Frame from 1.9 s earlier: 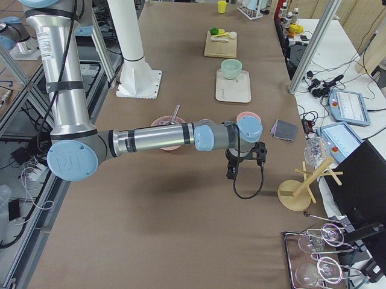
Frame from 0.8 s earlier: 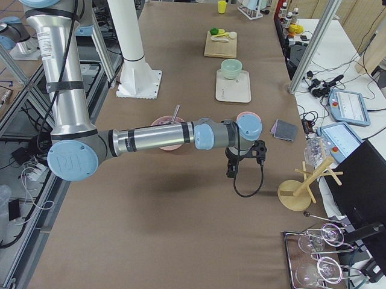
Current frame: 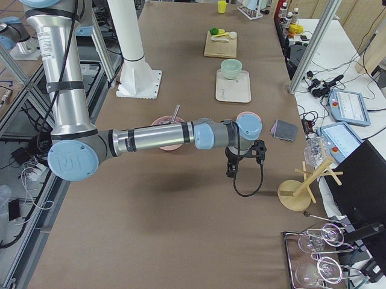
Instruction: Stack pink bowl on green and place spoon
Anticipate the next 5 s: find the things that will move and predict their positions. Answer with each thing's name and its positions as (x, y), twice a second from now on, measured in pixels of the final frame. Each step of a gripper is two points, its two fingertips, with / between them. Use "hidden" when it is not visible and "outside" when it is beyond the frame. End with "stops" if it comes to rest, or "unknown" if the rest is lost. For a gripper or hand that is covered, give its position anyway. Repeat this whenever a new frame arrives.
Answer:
robot's left gripper: outside/(226, 3) outside/(226, 3) outside/(226, 3) outside/(227, 3) outside/(233, 1) outside/(236, 4) (239, 3)/(237, 7) (239, 4)/(237, 8) stops
robot's right gripper: (229, 154)/(229, 173) (229, 154)/(228, 173) (229, 154)/(228, 173) (232, 151)/(232, 170) (244, 140)/(246, 156) (248, 125)/(250, 141) (250, 125)/(251, 139) (247, 123)/(248, 135) (247, 126)/(248, 134) (247, 131)/(247, 133) (250, 124)/(250, 124)

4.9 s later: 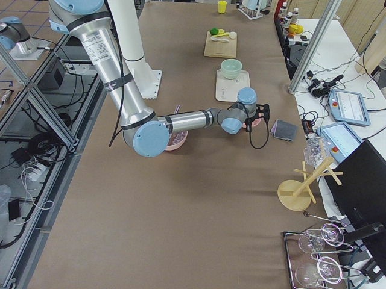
small pink bowl: (249, 118) (253, 102) (255, 88) (254, 78) (254, 77) (253, 76) (253, 75) (253, 74) (252, 73) (250, 71) (244, 66)
robot's left gripper: (239, 5)/(237, 9) (234, 16)/(234, 20) (228, 25)/(227, 30) (224, 30)/(224, 35) (222, 34)/(222, 39) (222, 37)/(221, 41) (222, 38)/(221, 41) (222, 39)/(222, 41) (222, 40)/(222, 42) (222, 40)/(222, 41) (224, 37)/(224, 38)
robot's right gripper: (249, 127)/(249, 128) (253, 111)/(253, 112) (255, 96)/(255, 96) (254, 88)/(254, 89) (253, 86)/(253, 87) (254, 84)/(254, 85) (254, 84)/(254, 85) (253, 84)/(253, 85) (253, 84)/(253, 85) (251, 81)/(251, 82) (246, 74)/(246, 75)

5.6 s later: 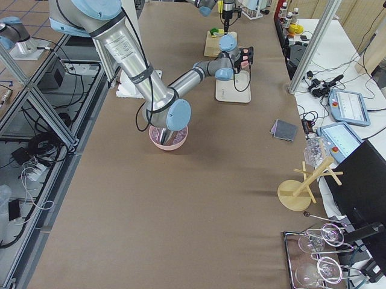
white spoon: (223, 35) (223, 35) (223, 35) (223, 35) (223, 35) (223, 35) (223, 35) (224, 35) (226, 39) (229, 44) (233, 49)
robot's left gripper: (225, 36)/(225, 37) (225, 36)/(225, 37) (225, 36)/(225, 37) (225, 36)/(225, 37) (225, 36)/(225, 37) (225, 36)/(225, 37) (225, 36)/(225, 37) (225, 36)/(225, 37) (227, 37)/(227, 38) (234, 41)/(234, 42) (237, 50)/(237, 50)
robot's right gripper: (240, 68)/(240, 69) (237, 64)/(237, 65) (234, 65)/(234, 66) (233, 67)/(233, 68) (233, 68)/(233, 69) (233, 68)/(233, 69) (233, 68)/(233, 69) (232, 65)/(231, 72) (233, 60)/(231, 73) (237, 65)/(236, 78) (241, 77)/(240, 91)

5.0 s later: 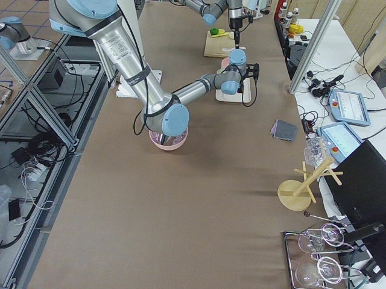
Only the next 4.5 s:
white spoon: (233, 49) (234, 54) (235, 59) (236, 64) stops
robot's left gripper: (237, 50)/(237, 51) (237, 56)/(237, 57) (237, 53)/(237, 56) (241, 36)/(242, 39) (243, 16)/(243, 21) (235, 2)/(235, 8) (229, 0)/(228, 6) outside/(229, 3) stops
robot's right gripper: (241, 77)/(240, 91) (242, 79)/(241, 92) (242, 79)/(242, 93) (248, 94)/(246, 109) (247, 145)/(251, 161) (229, 182)/(233, 201) (221, 185)/(224, 205) (220, 183)/(223, 203) (220, 178)/(222, 199) (220, 177)/(223, 198)

